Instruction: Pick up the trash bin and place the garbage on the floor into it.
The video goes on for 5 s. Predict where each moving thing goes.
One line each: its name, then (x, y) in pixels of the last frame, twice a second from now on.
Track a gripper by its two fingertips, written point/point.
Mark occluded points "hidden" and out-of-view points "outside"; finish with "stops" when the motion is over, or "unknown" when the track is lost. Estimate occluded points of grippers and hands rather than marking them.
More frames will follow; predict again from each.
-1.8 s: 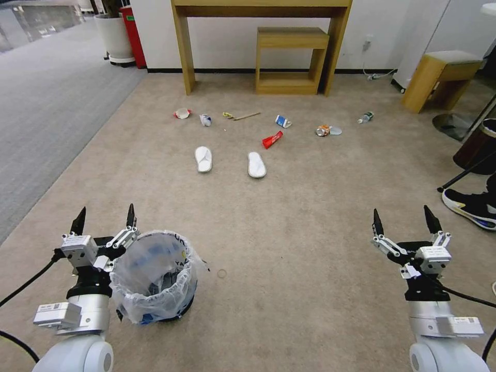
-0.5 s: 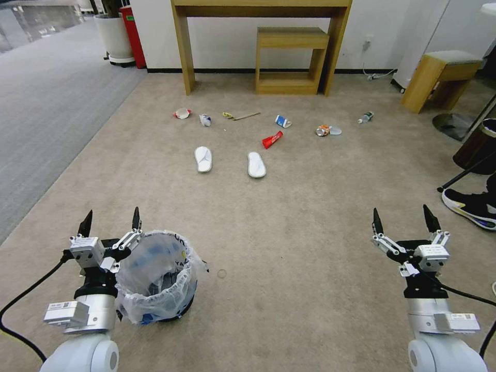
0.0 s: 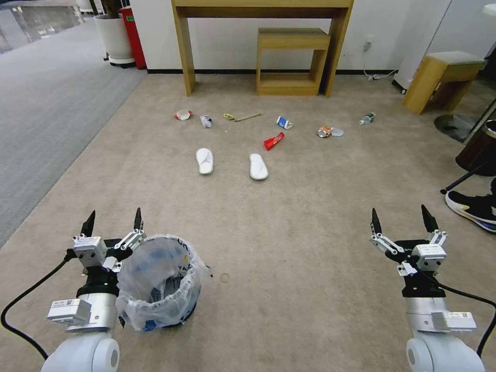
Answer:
trash bin with plastic liner: (159, 284) (159, 289) (159, 294) (159, 294) (159, 294) (158, 294) (155, 295) (149, 296) (143, 291) (146, 278) (153, 266)
robot's left gripper: (97, 216)/(142, 212) (97, 218)/(142, 215) (100, 228)/(142, 226) (99, 258)/(137, 259) (98, 269)/(134, 264) (90, 285)/(126, 280) (93, 291)/(122, 286) (101, 293)/(110, 292) (106, 285)/(108, 285) (105, 263)/(106, 262) (110, 268)/(111, 267)

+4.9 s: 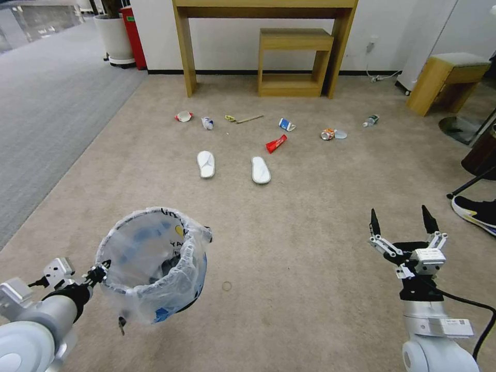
trash bin with plastic liner: (153, 266) (153, 268) (153, 270) (153, 272) (154, 272) (155, 273) (156, 273) stops
white slipper: (260, 170) (267, 172) (274, 174) (281, 176) (308, 199) (335, 223) (360, 256) (377, 300) (386, 323) stops
white slipper: (206, 164) (212, 166) (218, 167) (224, 169) (245, 191) (265, 213) (280, 243) (286, 284) (288, 306) stops
crumpled white and blue plastic bag: (208, 123) (213, 124) (218, 125) (222, 126) (238, 139) (254, 152) (265, 169) (267, 191) (267, 202) stops
robot's left gripper: (109, 265)/(110, 264) (107, 273)/(108, 272) (106, 273)/(107, 272) (110, 271)/(111, 270) (108, 271)/(109, 270) (112, 271)/(113, 271) (114, 271)/(115, 270) stops
robot's right gripper: (424, 209)/(373, 212) (426, 211)/(376, 214) (421, 214)/(372, 216) (418, 213)/(371, 215) (418, 212)/(370, 214) (420, 211)/(371, 213) (420, 211)/(372, 213) (421, 212)/(373, 213) (413, 220)/(368, 220) (395, 257)/(358, 257) (410, 275)/(376, 282)

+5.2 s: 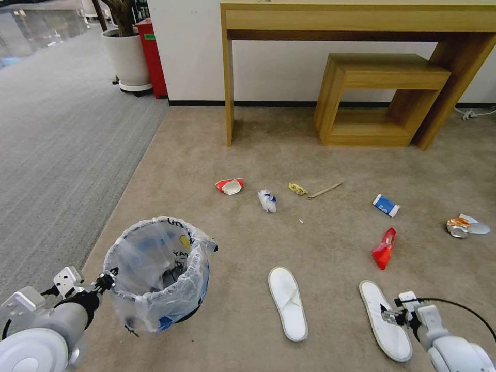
trash bin with plastic liner: (159, 274) (161, 275) (161, 276) (161, 277) (162, 277) (172, 281) (180, 282) (188, 282) (194, 280) (192, 282) (177, 276)
white slipper: (385, 321) (385, 321) (385, 321) (385, 321) (377, 285) (325, 195) (245, 206) (165, 218) (164, 233) (195, 279) (169, 275)
robot's left gripper: (117, 272)/(118, 271) (119, 272)/(120, 271) (119, 274)/(120, 273) (119, 274)/(120, 273) (120, 274)/(121, 273) (132, 276)/(133, 275) (139, 274)/(140, 273) (149, 273)/(150, 272) (159, 270)/(160, 270) (155, 270)/(155, 269) (137, 265)/(138, 264)
robot's right gripper: (414, 298)/(382, 305) (403, 318)/(372, 320) (395, 323)/(371, 324) (393, 321)/(386, 321) (381, 286)/(381, 286) (331, 205)/(331, 205) (229, 198)/(229, 198) (182, 231)/(182, 231) (182, 236)/(178, 242) (210, 208)/(192, 229) (310, 190)/(281, 200)

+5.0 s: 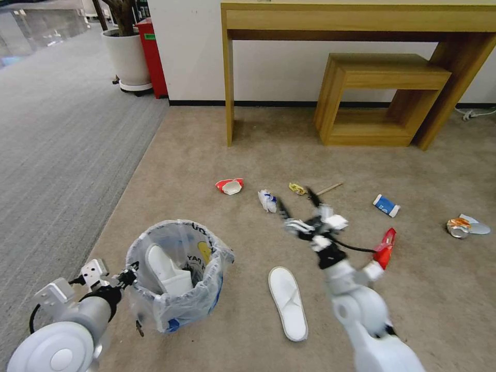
trash bin with plastic liner: (177, 276) (164, 274) (150, 272) (147, 272) (150, 274) (151, 275) (150, 276) (156, 276) (152, 277) stops
white slipper: (169, 275) (157, 273) (145, 270) (142, 270) (145, 272) (145, 274) (145, 274) (150, 274) (146, 274) stops
white slipper: (288, 304) (288, 304) (288, 304) (288, 304) (298, 303) (300, 304) (300, 306) stops
robot's left gripper: (137, 265)/(138, 264) (116, 261)/(117, 260) (109, 264)/(111, 263) (104, 264)/(106, 263) (111, 266)/(112, 265) (111, 266)/(112, 265) (110, 268)/(111, 267) (114, 268)/(116, 267) (112, 267)/(113, 267) stops
robot's right gripper: (310, 190)/(281, 200) (386, 229)/(347, 226) (381, 234)/(343, 232) (378, 228)/(340, 226) (377, 228)/(339, 227) (374, 226)/(337, 227) (373, 230)/(336, 229) (353, 243)/(321, 245) (319, 287)/(292, 290) (311, 286)/(292, 290) (305, 292)/(299, 293)

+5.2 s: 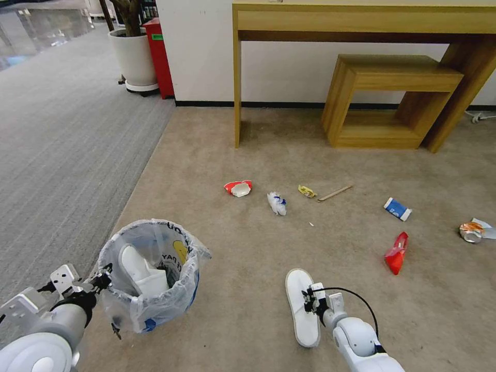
trash bin with plastic liner: (150, 275) (174, 281) (199, 285) (225, 288) (217, 282) (197, 276) (176, 272) (160, 267) (142, 263) stops
white slipper: (143, 274) (164, 280) (191, 283) (220, 284) (207, 278) (183, 272) (161, 268) (144, 263) (126, 259) (119, 259) (123, 258)
white slipper: (303, 308) (282, 230) (254, 212) (222, 233) (215, 258) (198, 270) (178, 267) (164, 262) (150, 257) (144, 256) (148, 255)
crumpled white and blue plastic bag: (277, 204) hidden hidden (277, 204) (277, 204) (277, 204) (277, 204) (277, 205) (278, 212) (280, 228) (284, 247)
robot's left gripper: (110, 267)/(111, 266) (132, 273)/(133, 272) (167, 267)/(168, 266) (184, 271)/(185, 271) (179, 268)/(180, 267) (156, 259)/(157, 259) (129, 261)/(130, 261) (120, 255)/(121, 255) (99, 255)/(100, 254) (92, 255)/(93, 255) (96, 255)/(97, 254)
robot's right gripper: (304, 294)/(304, 294) (286, 208)/(286, 208) (245, 224)/(245, 225) (231, 224)/(231, 224) (235, 234)/(229, 245) (298, 197)/(275, 214) (384, 210)/(347, 217) (414, 219)/(374, 219) (402, 220)/(363, 221) (400, 220)/(361, 221) (398, 219)/(360, 220)

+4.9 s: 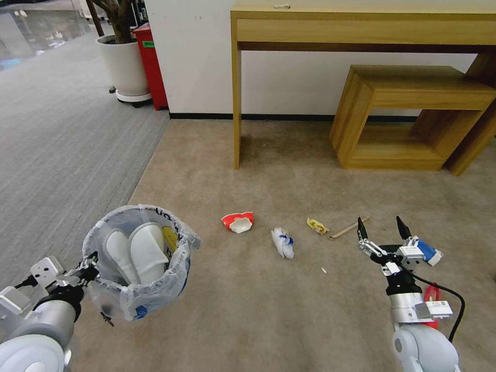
trash bin with plastic liner: (138, 262) (140, 263) (140, 263) (141, 262) (144, 263) (146, 264) (145, 265) (144, 265) (147, 266) (160, 268) (175, 271)
white slipper: (122, 258) (124, 259) (124, 259) (125, 259) (128, 260) (130, 261) (129, 262) (129, 262) (133, 263) (146, 264) (162, 266)
white slipper: (148, 255) (150, 256) (152, 256) (153, 255) (155, 256) (157, 258) (155, 259) (155, 259) (158, 260) (170, 262) (185, 265)
crumpled white and blue plastic bag: (283, 243) (287, 267) (291, 293) (296, 322) (298, 340) (298, 339) (298, 339) (297, 339) (297, 338) (280, 312) (260, 279)
robot's left gripper: (96, 256)/(97, 255) (97, 256)/(98, 255) (97, 255)/(98, 255) (98, 255)/(99, 254) (99, 255)/(100, 254) (107, 256)/(108, 255) (102, 257)/(103, 256) (102, 257)/(103, 256) (107, 257)/(108, 256) (110, 257)/(111, 257) (123, 261)/(125, 260)
robot's right gripper: (398, 219)/(360, 220) (399, 219)/(361, 220) (403, 217)/(364, 218) (402, 216)/(364, 216) (388, 219)/(351, 221) (336, 259)/(307, 268) (330, 308)/(303, 318) (309, 326)/(284, 334) (299, 330)/(287, 333) (294, 314)/(294, 314) (285, 242)/(285, 242)

